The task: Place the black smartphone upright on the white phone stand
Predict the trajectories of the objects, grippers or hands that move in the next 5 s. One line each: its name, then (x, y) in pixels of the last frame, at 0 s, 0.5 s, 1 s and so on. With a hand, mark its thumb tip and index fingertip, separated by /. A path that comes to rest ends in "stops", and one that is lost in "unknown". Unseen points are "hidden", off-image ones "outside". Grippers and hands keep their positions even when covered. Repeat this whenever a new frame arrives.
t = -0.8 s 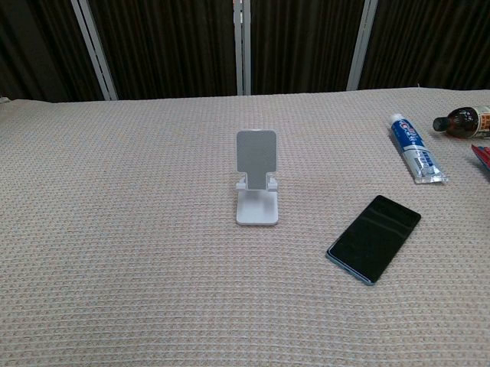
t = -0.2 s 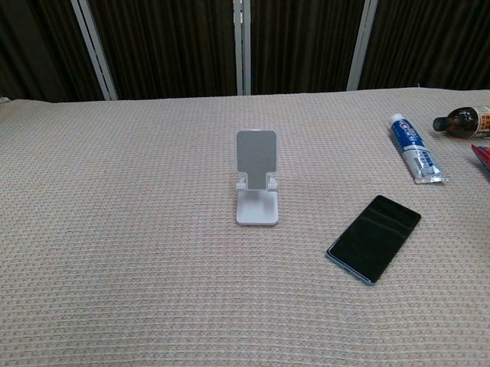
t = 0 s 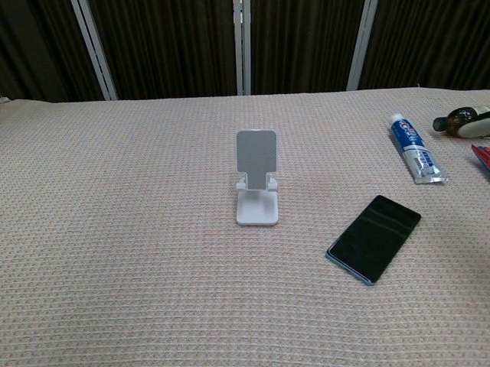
black smartphone: (374, 239) (374, 239) (374, 239) (377, 227) (366, 176) (322, 99) (266, 111) (258, 126) (258, 132) stops
silver robot hand: (488, 187)/(459, 133) (437, 233)/(376, 184) (405, 260)/(332, 217) (403, 250)/(343, 211) (387, 201)/(331, 170) (345, 121)/(286, 107) (290, 137)/(232, 135) (283, 151)/(227, 155) (285, 157)/(226, 163) (288, 159)/(214, 159) (334, 124)/(244, 95)

